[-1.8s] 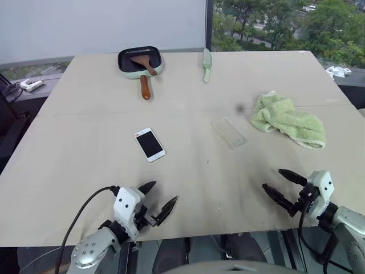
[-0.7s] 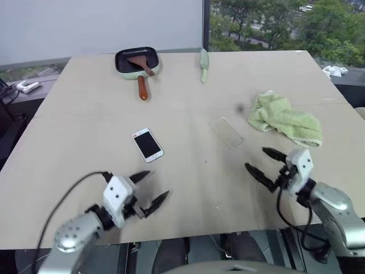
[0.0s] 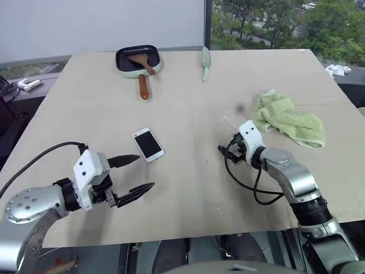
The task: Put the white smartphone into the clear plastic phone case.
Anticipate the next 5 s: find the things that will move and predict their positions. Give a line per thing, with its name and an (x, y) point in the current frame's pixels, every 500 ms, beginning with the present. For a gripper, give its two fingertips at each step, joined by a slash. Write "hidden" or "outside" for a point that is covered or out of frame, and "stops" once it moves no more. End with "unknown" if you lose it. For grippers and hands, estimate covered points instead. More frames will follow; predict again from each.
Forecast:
white smartphone: (148, 145) (149, 145) (147, 146) (148, 145) (146, 146) (145, 146) (148, 144) (149, 144) (157, 140) (170, 135) (166, 133)
clear plastic phone case: (228, 132) (226, 132) (221, 159) (216, 165) (214, 165) (213, 165) (218, 164) (220, 163) (226, 162) (233, 162) (228, 162)
left gripper: (141, 156)/(155, 183) (141, 154)/(154, 182) (140, 154)/(153, 182) (138, 156)/(152, 184) (117, 159)/(132, 184) (97, 161)/(112, 184) (102, 157)/(118, 178) (123, 144)/(130, 166) (148, 134)/(147, 159) (168, 123)/(170, 147) (179, 120)/(184, 141)
right gripper: (234, 136)/(218, 147) (230, 139)/(226, 141) (225, 167)/(224, 172) (225, 162)/(225, 180) (200, 152)/(195, 173) (175, 142)/(166, 166) (180, 133)/(169, 157) (218, 143)/(208, 167) (241, 147)/(229, 170) (238, 137)/(226, 161) (236, 135)/(224, 160)

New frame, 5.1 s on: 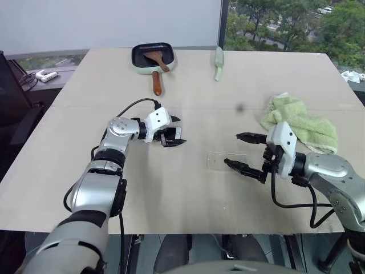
white smartphone: (164, 133) (159, 135) (158, 135) (160, 135) (180, 133) (212, 142) (231, 157) (234, 160) stops
left gripper: (181, 120)/(186, 140) (160, 125)/(166, 144) (158, 127)/(163, 144) (159, 127)/(164, 143) (181, 124)/(184, 142) (214, 132)/(216, 152) (231, 147)/(234, 167) (234, 147)/(238, 168) (230, 134)/(237, 158) (200, 131)/(208, 156) (181, 139)/(189, 163)
right gripper: (236, 135)/(224, 160) (237, 136)/(224, 160) (236, 136)/(223, 161) (236, 136)/(223, 161) (245, 136)/(233, 160) (264, 137)/(252, 161) (268, 138)/(255, 162) (268, 139)/(255, 162) (265, 140)/(253, 163) (251, 145)/(243, 162) (236, 150)/(235, 157)

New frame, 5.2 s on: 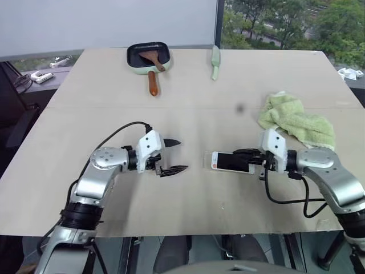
left gripper: (181, 143)/(188, 167) (189, 148)/(194, 165) (197, 153)/(199, 161) (202, 156)/(202, 158) (210, 158)/(210, 159) (218, 159)/(218, 160) (222, 163)/(222, 164) (225, 166)/(225, 167) (226, 164)/(226, 166) (227, 162)/(227, 164) (227, 161)/(227, 162)
right gripper: (233, 152)/(233, 155) (226, 155)/(226, 158) (223, 158)/(223, 160) (218, 160)/(218, 163) (218, 160)/(218, 163) (218, 160)/(218, 163) (219, 157)/(219, 160) (219, 156)/(219, 158) (220, 156)/(220, 158) (221, 154)/(221, 157) (227, 152)/(227, 154)

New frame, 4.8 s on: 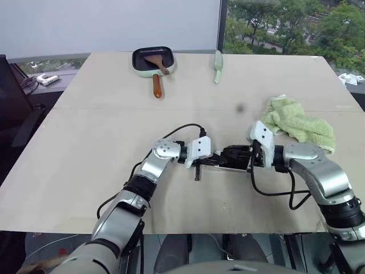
clear plastic phone case: (221, 161) (221, 161) (221, 161) (220, 161) (223, 161) (226, 161) (232, 161) stops
left gripper: (227, 161)/(227, 163) (227, 160)/(227, 162) (227, 160)/(227, 162) (213, 147)/(213, 149) (208, 151)/(208, 153) (206, 156)/(206, 158) (212, 157)/(212, 159) (211, 154)/(211, 155) (211, 147)/(211, 148) (226, 153)/(226, 155) (224, 155)/(224, 157)
right gripper: (223, 150)/(223, 152) (233, 155)/(233, 158) (261, 154)/(261, 155) (258, 155)/(258, 157) (258, 156)/(258, 158) (258, 159)/(258, 160) (256, 158)/(256, 159) (256, 155)/(256, 157) (260, 146)/(260, 147) (249, 145)/(249, 147) (249, 151)/(249, 152)

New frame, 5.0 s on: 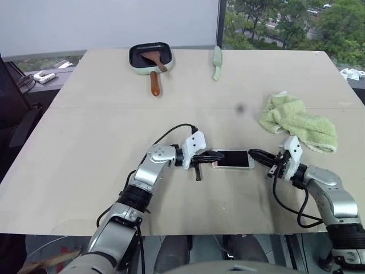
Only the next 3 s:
left gripper: (224, 155)/(224, 157) (222, 156)/(222, 158) (222, 157)/(222, 159) (222, 158)/(222, 160) (222, 160)/(222, 162) (222, 152)/(222, 154) (195, 144)/(203, 162)
right gripper: (249, 151)/(249, 152) (247, 156)/(247, 158) (246, 161)/(246, 163) (246, 162)/(246, 164) (245, 163)/(245, 165) (244, 159)/(244, 164) (265, 153)/(257, 167)

